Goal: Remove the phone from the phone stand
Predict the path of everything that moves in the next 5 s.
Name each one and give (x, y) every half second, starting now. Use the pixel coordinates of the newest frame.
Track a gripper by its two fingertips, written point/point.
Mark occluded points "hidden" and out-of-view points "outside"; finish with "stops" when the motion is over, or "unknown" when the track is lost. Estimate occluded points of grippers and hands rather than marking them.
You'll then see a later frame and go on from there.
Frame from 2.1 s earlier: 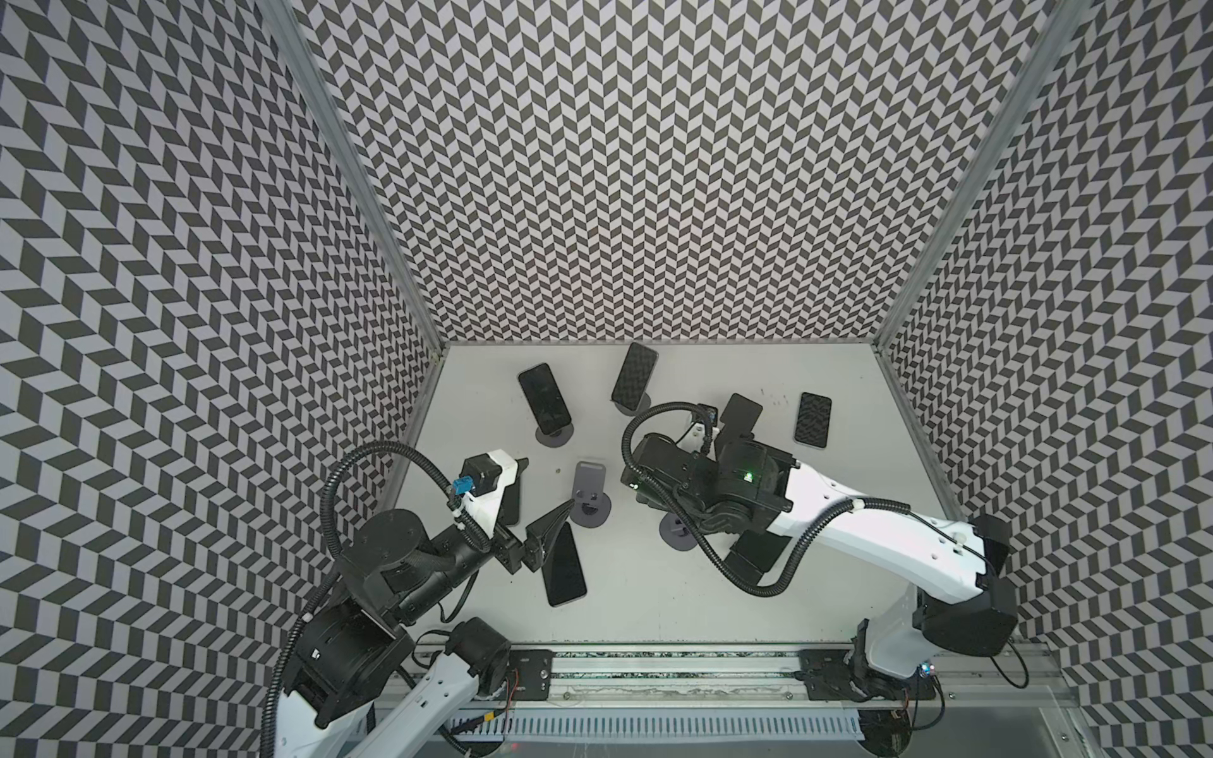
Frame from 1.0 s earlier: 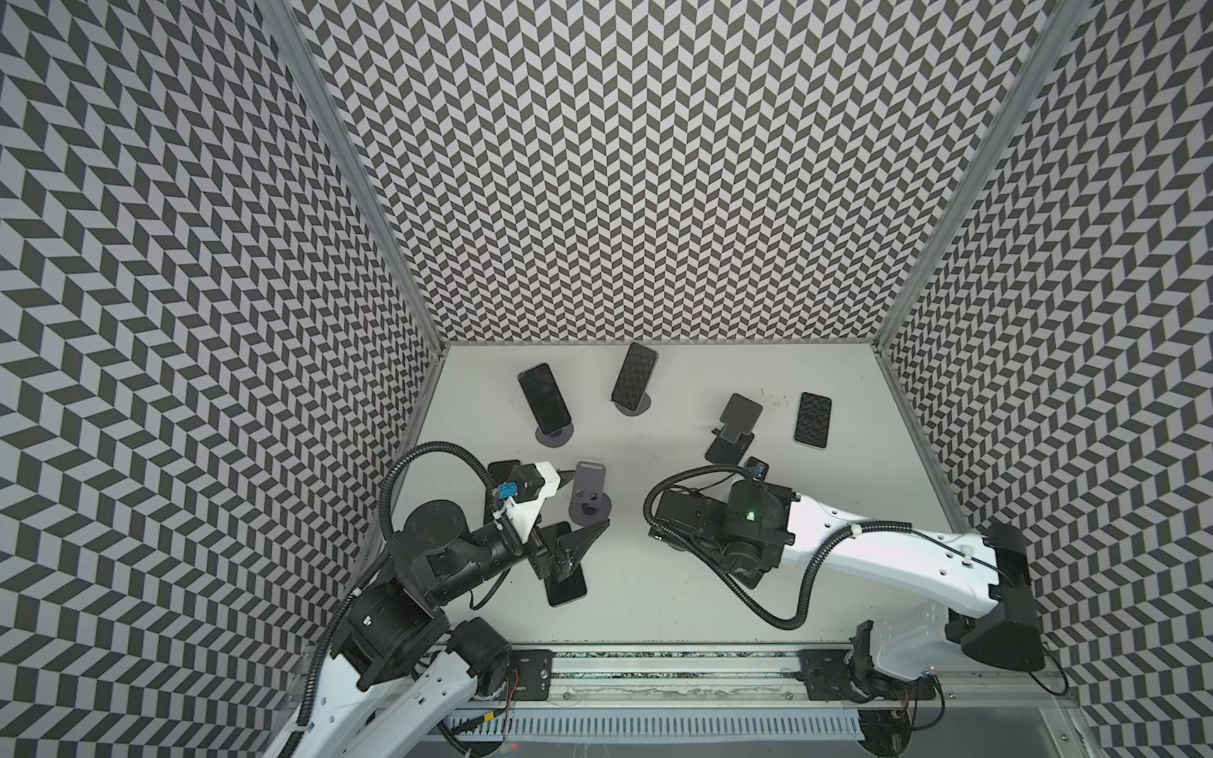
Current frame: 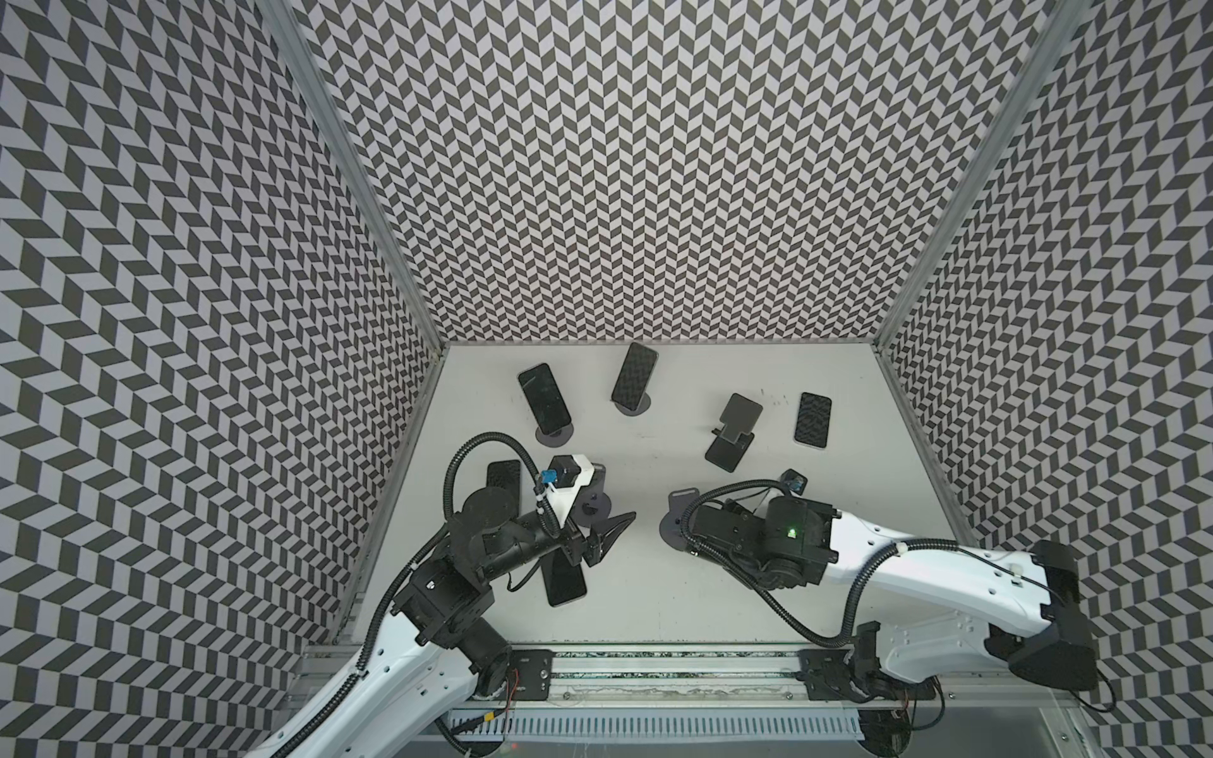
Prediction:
robot's left gripper: (607, 477)/(635, 514) (632, 499)/(656, 542) (631, 507)/(654, 554) (632, 506)/(655, 556) (637, 512)/(660, 563) (641, 517)/(663, 569) stops
robot's right gripper: (726, 519)/(769, 549) (734, 528)/(775, 558) (735, 527)/(777, 559) (745, 515)/(787, 549) (748, 508)/(790, 543) (747, 508)/(790, 542) (748, 513)/(790, 547) (749, 514)/(791, 547) stops

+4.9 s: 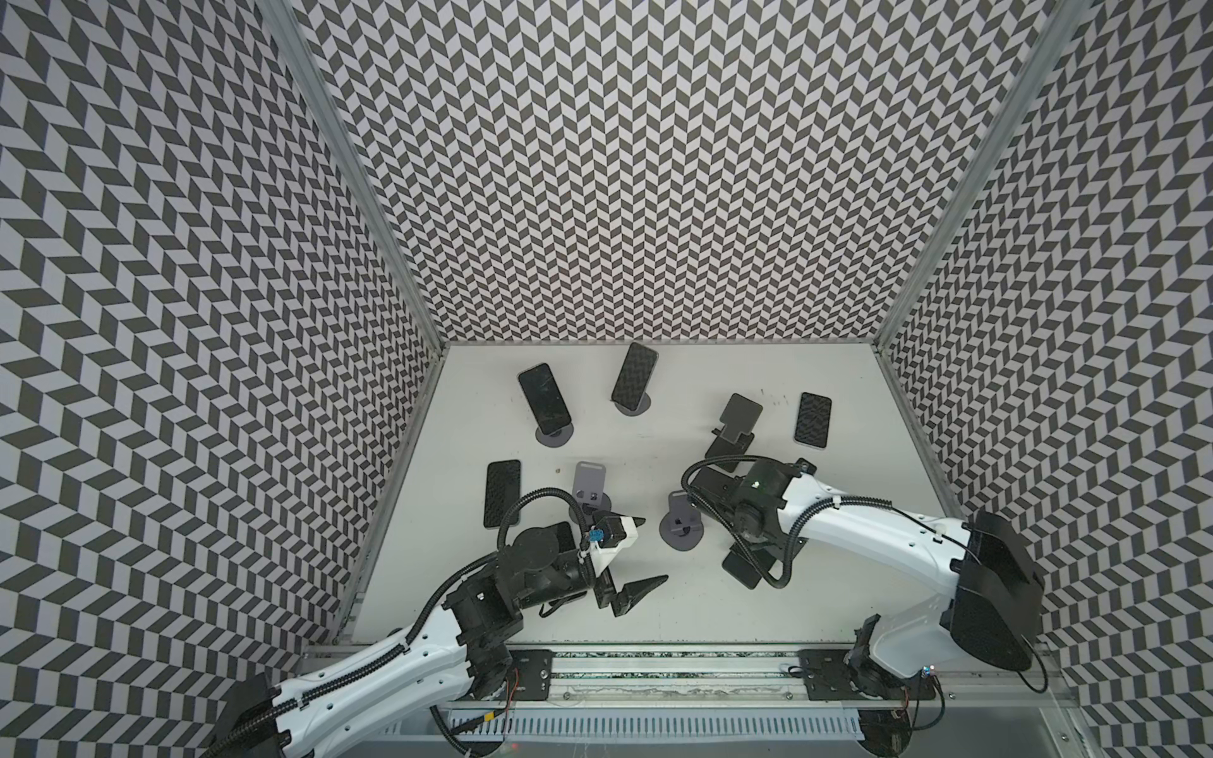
black smartphone: hidden hidden hidden hidden hidden hidden (745, 517) (741, 510) (731, 501) (715, 495) (695, 491)
robot's left gripper: (645, 524)/(666, 577) (644, 523)/(665, 575) (644, 523)/(666, 575) (643, 523)/(665, 574) (643, 523)/(665, 574) (643, 522)/(665, 574) (637, 516)/(662, 566) (629, 509)/(657, 557) (623, 505)/(653, 552) (617, 501)/(649, 545) (598, 492)/(636, 531)
robot's right gripper: (758, 510)/(794, 539) (758, 510)/(791, 536) (758, 510)/(792, 536) (759, 508)/(793, 534) (757, 505)/(792, 530) (756, 503)/(790, 529) (753, 496)/(788, 522) (747, 483)/(783, 509) (733, 470)/(771, 491) (712, 464)/(751, 481) (687, 464)/(727, 477)

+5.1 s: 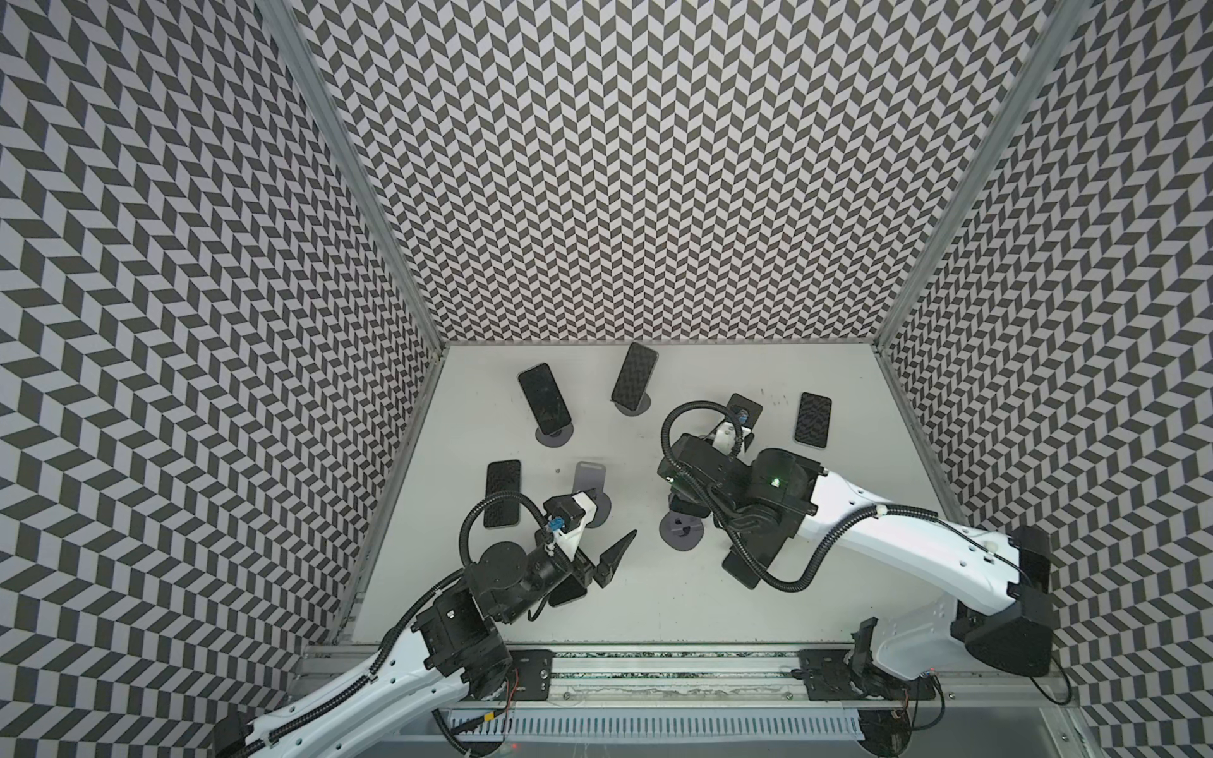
black smartphone: (692, 491) (680, 493) (673, 493) (657, 499) (645, 506) (641, 509) (639, 514) (635, 519) (633, 527) (633, 532) (636, 537)
robot's left gripper: (596, 492)/(634, 530) (588, 485)/(626, 517) (585, 485)/(622, 508) (582, 505)/(617, 527) (569, 533)/(604, 555) (569, 542)/(603, 565) (575, 549)/(607, 576) (582, 554)/(613, 584) (575, 558)/(605, 590) stops
robot's right gripper: (684, 464)/(723, 476) (669, 468)/(709, 476) (661, 472)/(702, 476) (643, 478)/(684, 478) (627, 488)/(667, 487) (625, 491)/(665, 490) (623, 499)/(663, 498) (619, 503)/(659, 502) (617, 511)/(657, 511) (614, 518)/(653, 518) (618, 523)/(658, 522)

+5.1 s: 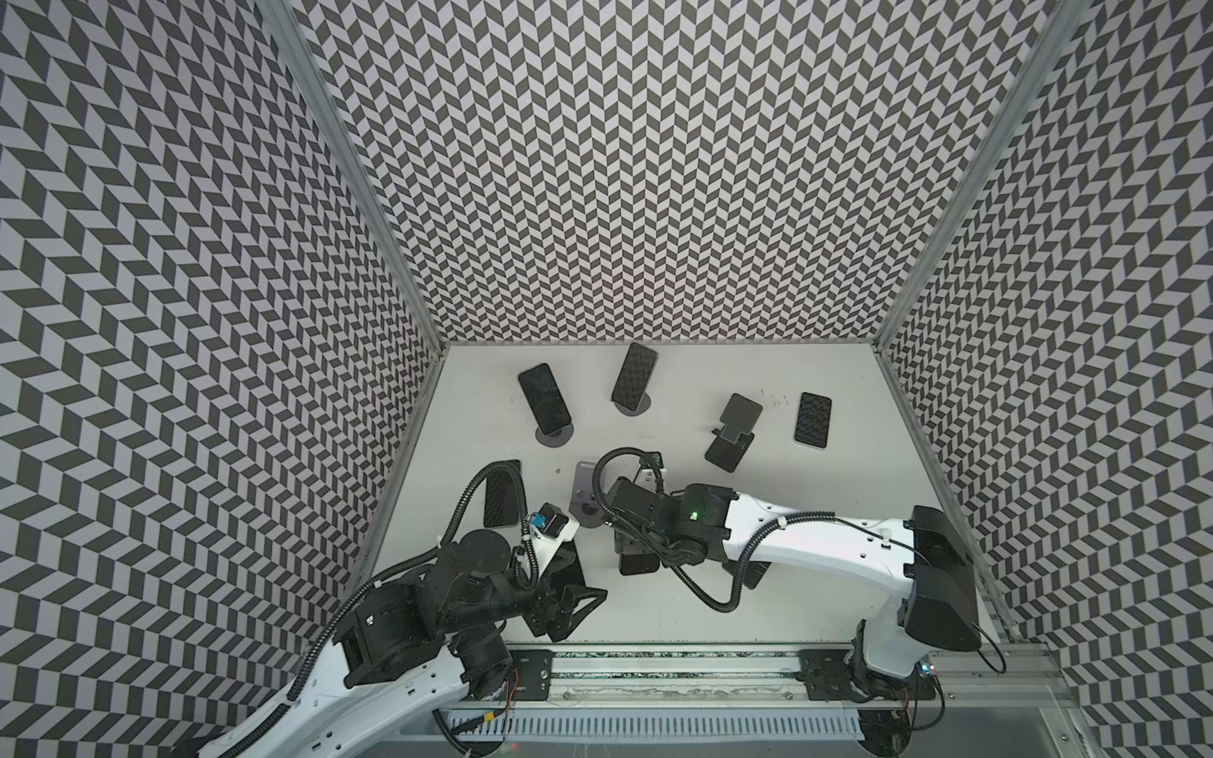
black smartphone: (637, 538) (643, 544) (641, 548) (641, 556) stops
robot's right gripper: (620, 526)/(659, 524) (625, 532)/(663, 530) (622, 536)/(660, 534) (623, 545)/(661, 542) (620, 553)/(658, 549) stops

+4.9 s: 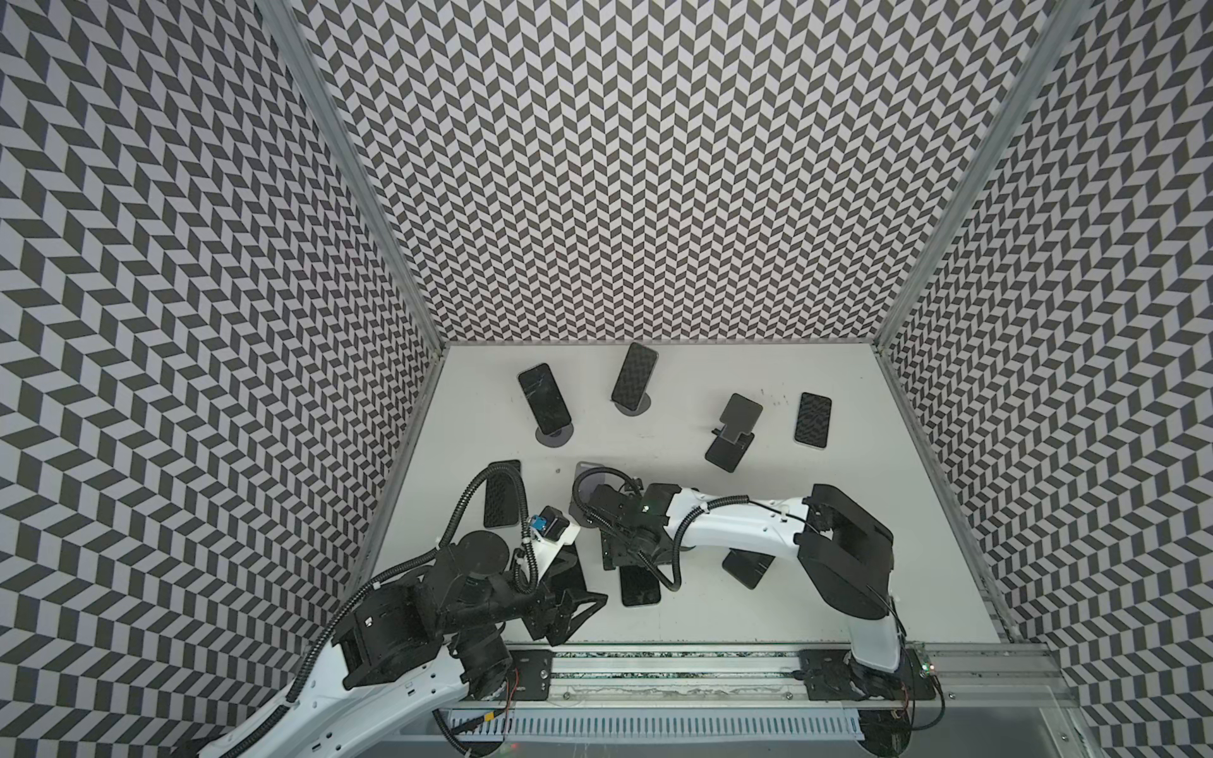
robot's left gripper: (577, 563)/(605, 600) (577, 563)/(605, 600) (573, 554)/(601, 591) (561, 535)/(591, 571) (544, 518)/(579, 548) (538, 517)/(574, 546) (537, 516)/(573, 545) (537, 515)/(574, 543) (538, 509)/(575, 536) (541, 499)/(580, 523) (553, 490)/(592, 511)
robot's right gripper: (613, 554)/(657, 552) (609, 550)/(652, 547) (605, 541)/(647, 539) (608, 541)/(650, 538) (605, 537)/(647, 535) (606, 537)/(647, 535) (607, 534)/(649, 533) (606, 529)/(648, 529) (603, 524)/(646, 524) (603, 512)/(647, 512) (614, 489)/(658, 491)

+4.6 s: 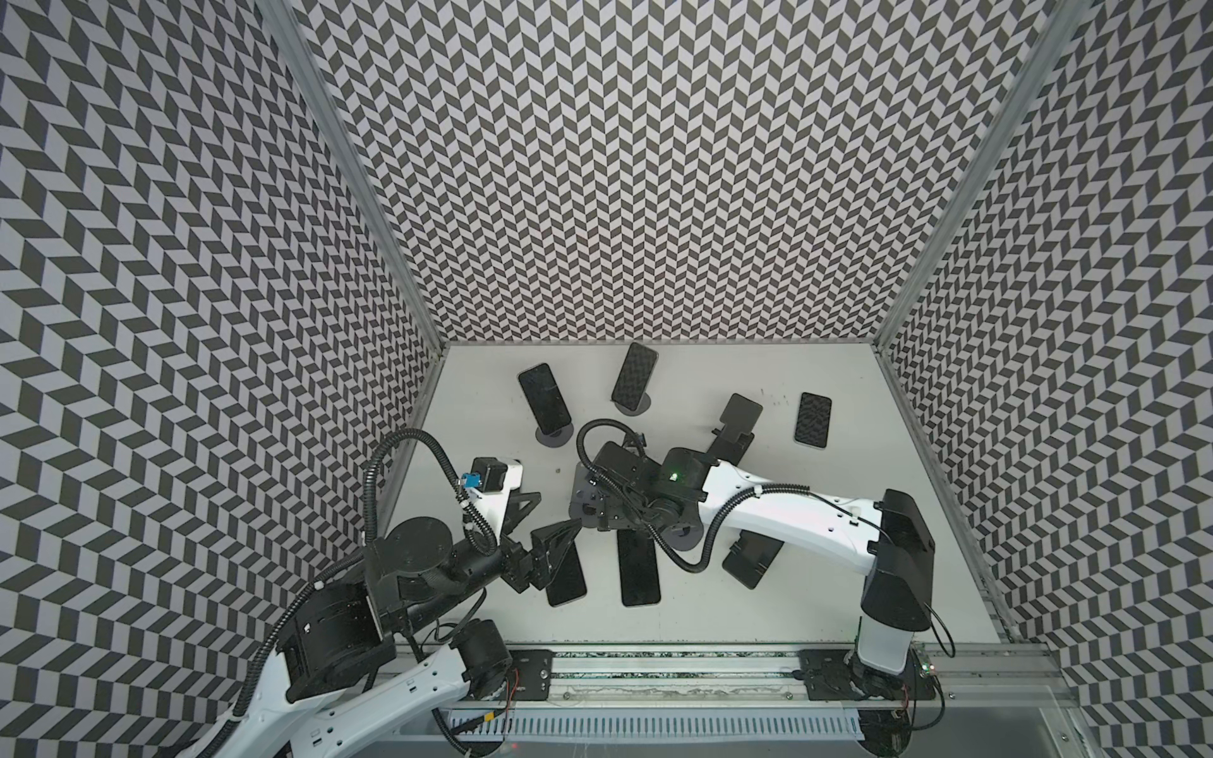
robot's left gripper: (542, 497)/(580, 521) (560, 489)/(599, 510) (574, 482)/(613, 503) (580, 474)/(620, 495) (610, 412)/(656, 426) (604, 376)/(648, 383) (586, 343)/(629, 352) (607, 336)/(643, 347) (619, 336)/(651, 352) stops
robot's right gripper: (604, 509)/(648, 509) (616, 484)/(660, 487) (633, 480)/(677, 484) (651, 466)/(695, 470) (683, 401)/(724, 406) (698, 395)/(738, 396) (679, 364)/(714, 365) (696, 380)/(729, 382) (702, 353)/(734, 356) (696, 358)/(724, 364) (691, 369)/(717, 377)

